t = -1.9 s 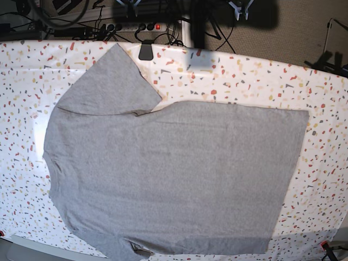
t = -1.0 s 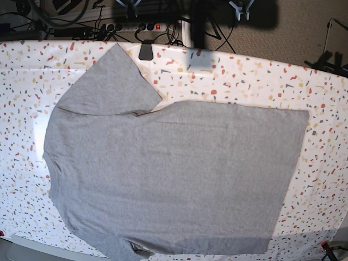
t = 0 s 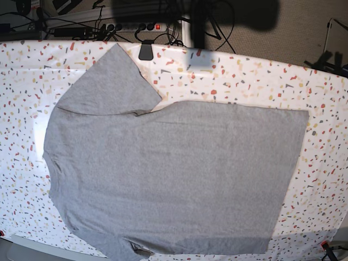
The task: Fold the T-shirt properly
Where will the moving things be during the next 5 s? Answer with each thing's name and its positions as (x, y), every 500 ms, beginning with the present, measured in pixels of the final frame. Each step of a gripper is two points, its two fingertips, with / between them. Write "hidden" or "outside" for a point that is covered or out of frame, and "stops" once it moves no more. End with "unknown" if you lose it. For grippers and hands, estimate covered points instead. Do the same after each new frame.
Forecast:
robot's left gripper: outside (272, 6)/(265, 4) (287, 37)/(280, 32) (292, 64)/(286, 56) (303, 88)/(297, 77) (297, 105)/(292, 94) (296, 120)/(293, 110) (301, 114)/(300, 103) (305, 126)/(303, 115) (302, 123)/(302, 121) (298, 120)/(298, 119)
robot's right gripper: outside outside (63, 15)/(55, 18) (64, 41)/(56, 48) (67, 38)/(54, 54) (66, 57)/(52, 74) (65, 63)/(50, 78) (65, 62)/(50, 77) (64, 60)/(49, 75) (64, 60)/(49, 75) (78, 51)/(68, 68)

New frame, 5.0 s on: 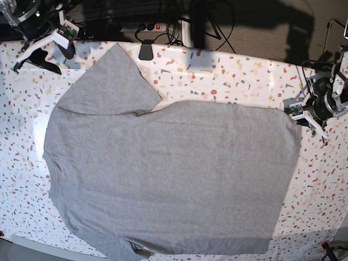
grey T-shirt: (166, 167) (166, 167) (166, 168) (166, 168) (166, 169) (166, 169) (165, 166) (161, 156) (161, 143) (169, 134) (168, 143)
robot's left gripper: (298, 120)/(298, 119) (299, 120)/(299, 119) (299, 120)/(299, 119) (302, 123)/(302, 122) (303, 123)/(302, 122) (298, 123)/(298, 122) (305, 129)/(304, 128) (299, 113)/(298, 111) (314, 99)/(313, 98) (326, 85)/(325, 84) (328, 114)/(327, 113)
robot's right gripper: (78, 51)/(68, 68) (84, 62)/(75, 77) (79, 71)/(70, 86) (82, 72)/(76, 87) (92, 82)/(88, 97) (92, 86)/(92, 87) (85, 83)/(84, 84) (68, 67)/(68, 67) (67, 43)/(66, 44) (71, 35)/(70, 36) (63, 85)/(62, 86)

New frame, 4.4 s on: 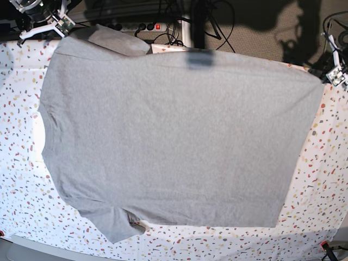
grey T-shirt: (170, 132) (168, 141) (166, 151) (165, 159) stops
robot's left gripper: (325, 81)/(324, 79) (332, 112)/(330, 111) (321, 133)/(320, 132) (312, 142)/(311, 141) (307, 151)/(306, 150) (302, 152)/(301, 151) (321, 162)/(313, 155) (320, 145)/(313, 136) (306, 117)/(300, 107) (304, 111)/(298, 100) (304, 111)/(298, 100)
robot's right gripper: (71, 32)/(71, 33) (65, 78)/(64, 78) (61, 108)/(60, 109) (75, 122)/(74, 122) (75, 132)/(75, 133) (74, 133)/(73, 133) (74, 140)/(65, 146) (81, 126)/(72, 134) (85, 90)/(76, 99) (80, 85)/(72, 94) (82, 81)/(74, 90)

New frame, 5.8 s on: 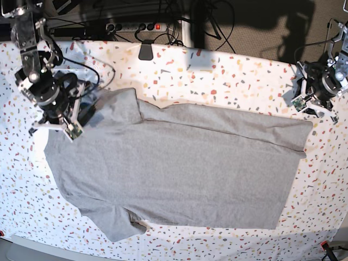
robot's left gripper: (304, 110)/(298, 100) (304, 111)/(298, 100) (304, 111)/(298, 100) (305, 111)/(299, 100) (304, 124)/(299, 112) (303, 133)/(299, 122) (303, 130)/(300, 119) (304, 120)/(303, 119) stops
robot's right gripper: (83, 127)/(82, 128) (99, 170)/(98, 171) (125, 176)/(115, 182) (112, 175)/(100, 182) (96, 118)/(86, 129) (101, 84)/(91, 97) (99, 83)/(89, 96) (98, 72)/(89, 85) (90, 66)/(80, 78) (79, 70)/(70, 82) (64, 78)/(55, 90)

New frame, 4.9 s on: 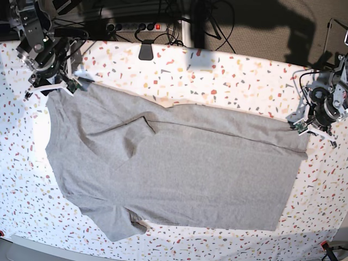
grey T-shirt: (166, 162) (167, 161) (170, 152) (175, 136) (178, 131) stops
robot's left gripper: (303, 120)/(302, 119) (303, 119)/(302, 119) (318, 120)/(317, 119) (319, 91)/(318, 90) (323, 87)/(323, 85) outside/(345, 88) (331, 165)/(321, 157) (315, 201)/(306, 200) (312, 182)/(303, 180) (310, 165)/(302, 164) (295, 166)/(292, 166)
robot's right gripper: (67, 77)/(58, 89) (60, 84)/(59, 84) (49, 92)/(48, 92) (49, 62)/(48, 63) (53, 54)/(52, 55) (54, 78)/(42, 88) (63, 128)/(50, 133) (73, 140)/(61, 143) (73, 133)/(61, 137) stops

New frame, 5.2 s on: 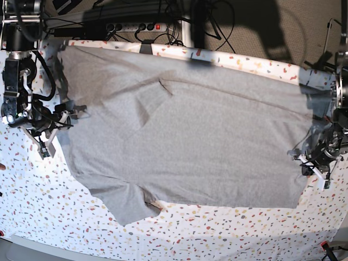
grey T-shirt: (180, 132) (181, 132) (181, 132) (181, 132) (181, 132) (180, 134) (183, 135) (188, 135) (190, 130) (193, 123) (194, 118)
robot's left gripper: (304, 172)/(304, 172) (305, 173)/(304, 173) (305, 173)/(304, 173) (305, 174)/(304, 174) (305, 174)/(304, 174) (305, 174)/(304, 174) (307, 175)/(306, 175) (311, 168)/(310, 168) (309, 160)/(309, 160) (309, 159)/(308, 159) (325, 168)/(325, 168)
robot's right gripper: (72, 131)/(60, 135) (78, 154)/(63, 160) (83, 184)/(68, 187) (84, 164)/(71, 167) (80, 166)/(73, 167) (79, 176)/(78, 176) (91, 177)/(90, 178) (97, 164)/(96, 165) (96, 140)/(95, 141) (89, 110)/(88, 110) (89, 98)/(88, 98)

